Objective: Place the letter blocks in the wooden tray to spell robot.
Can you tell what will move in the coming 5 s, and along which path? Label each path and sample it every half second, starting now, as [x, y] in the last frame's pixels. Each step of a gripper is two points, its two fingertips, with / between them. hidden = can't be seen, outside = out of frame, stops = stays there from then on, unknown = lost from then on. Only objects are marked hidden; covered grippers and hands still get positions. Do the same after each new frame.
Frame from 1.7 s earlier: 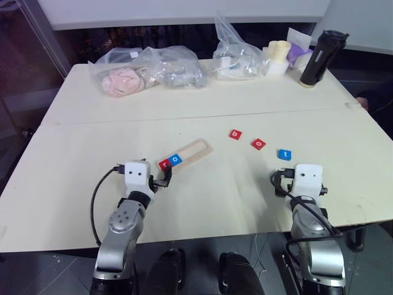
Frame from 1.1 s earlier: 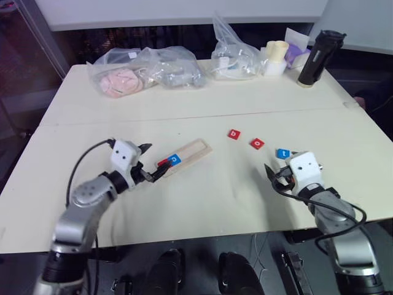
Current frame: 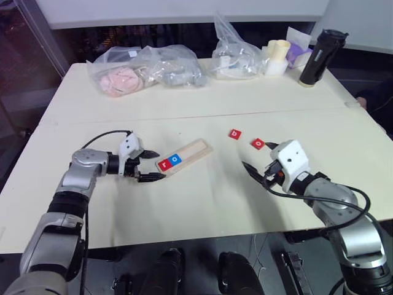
wooden tray: [184, 157] [184, 157] [186, 157] [187, 158] [192, 162] [210, 173] [222, 182] stops
red letter r block: [165, 165] [166, 165] [168, 166] [171, 165] [179, 165] [196, 174] [208, 181] [207, 181] [204, 179] stops
blue letter o block: [175, 160] [176, 160] [178, 160] [181, 159] [194, 159] [213, 170] [224, 178] [224, 179] [222, 179] [222, 179] [218, 179]
left gripper: [160, 155]/[167, 176] [164, 157]/[171, 179] [168, 157]/[178, 177] [169, 158]/[180, 175] [174, 159]/[183, 178] [192, 167]/[197, 189] [203, 172]/[207, 197] [191, 171]/[197, 196] [176, 167]/[185, 192] [170, 163]/[179, 188] [169, 163]/[179, 187]
right gripper: [241, 161]/[265, 143] [241, 160]/[264, 142] [238, 161]/[261, 143] [237, 159]/[260, 141] [237, 157]/[261, 139] [240, 157]/[264, 138] [243, 158]/[267, 140] [240, 166]/[263, 148] [235, 173]/[255, 155] [228, 177]/[245, 157] [224, 176]/[239, 155]

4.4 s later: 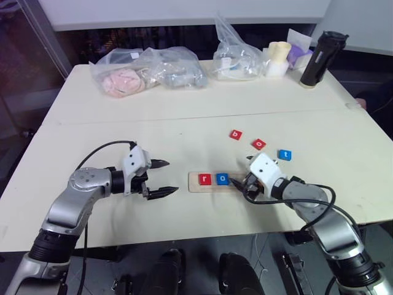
red letter r block: [204, 179] [204, 179] [202, 179] [200, 179] [198, 179] stops
blue letter o block: [222, 179] [219, 179] [215, 179] [212, 179] [210, 179] stops
red letter b block: [235, 135] [235, 135] [235, 135] [235, 135] [233, 134] [231, 133] [229, 133] [231, 133] [255, 150] [271, 177] [273, 181]
blue letter t block: [285, 155] [284, 155] [284, 155] [285, 155] hidden hidden [278, 152] stops
left gripper: [170, 163]/[179, 188] [170, 163]/[179, 187] [168, 161]/[179, 185] [167, 160]/[179, 184] [169, 159]/[180, 183] [170, 158]/[181, 182] [169, 158]/[180, 182] [169, 159]/[181, 182] [174, 162]/[185, 186] [178, 161]/[187, 186] [179, 160]/[188, 184]
right gripper: [228, 178]/[246, 157] [225, 176]/[241, 155] [219, 177]/[234, 156] [216, 179]/[228, 157] [218, 148]/[239, 133] [218, 126]/[239, 114] [213, 134]/[211, 112] [219, 134]/[216, 112] [248, 151]/[245, 135] [256, 179]/[266, 165] [268, 199]/[277, 176]

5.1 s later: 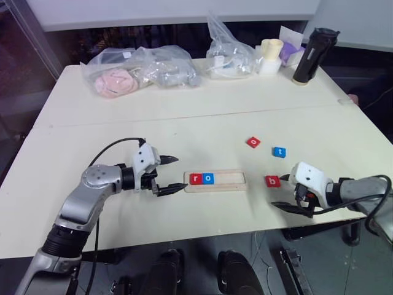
red letter b block: [273, 181] [273, 182] [261, 181] [231, 179] [229, 179] [226, 178] [225, 178] [225, 178] [223, 178] [219, 179] [219, 179]
right gripper: [271, 203]/[279, 178] [269, 191]/[272, 168] [260, 188]/[260, 174] [230, 186]/[229, 170] [227, 185]/[226, 165] [224, 184]/[223, 160] [225, 177]/[226, 150] [231, 174]/[234, 149] [230, 180]/[231, 154] [230, 176]/[233, 151] [244, 147]/[254, 133]

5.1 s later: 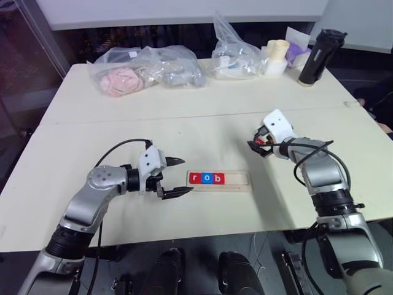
red letter o block: [258, 143] [255, 142] [260, 149] [272, 166] [270, 180] [270, 180] [270, 180] [266, 177] [237, 173] [232, 175] [232, 177]
right gripper: [247, 141]/[258, 130] [247, 146]/[257, 136] [253, 151]/[261, 141] [265, 167]/[272, 154] [261, 181]/[274, 162] [271, 189]/[277, 165] [267, 193]/[270, 171] [265, 184]/[266, 171] [236, 180]/[238, 167] [230, 182]/[232, 169] [231, 185]/[233, 171]

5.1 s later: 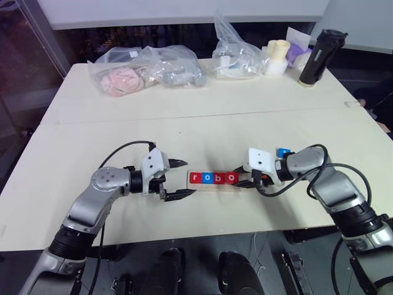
blue letter t block: [284, 154] [284, 154] [284, 154] [284, 154] [284, 154] [284, 154] [284, 153] [280, 163] [273, 179] stops
right gripper: [232, 185]/[233, 171] [231, 190]/[232, 165] [230, 186]/[232, 159] [231, 183]/[233, 157] [246, 172]/[250, 151] [260, 162]/[268, 144] [274, 154]/[281, 138] [273, 166]/[276, 148] [264, 183]/[271, 167] [261, 188]/[269, 170] [264, 191]/[267, 165]

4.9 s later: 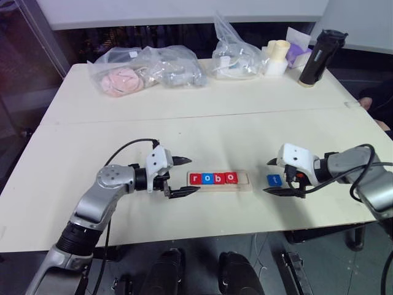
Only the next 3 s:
blue letter t block: [274, 180] [274, 180] [257, 174] [247, 177] [245, 178] stops
right gripper: [262, 190]/[266, 164] [269, 194]/[270, 170] [254, 181]/[254, 167] [244, 184]/[244, 170] [242, 184]/[242, 170] stops

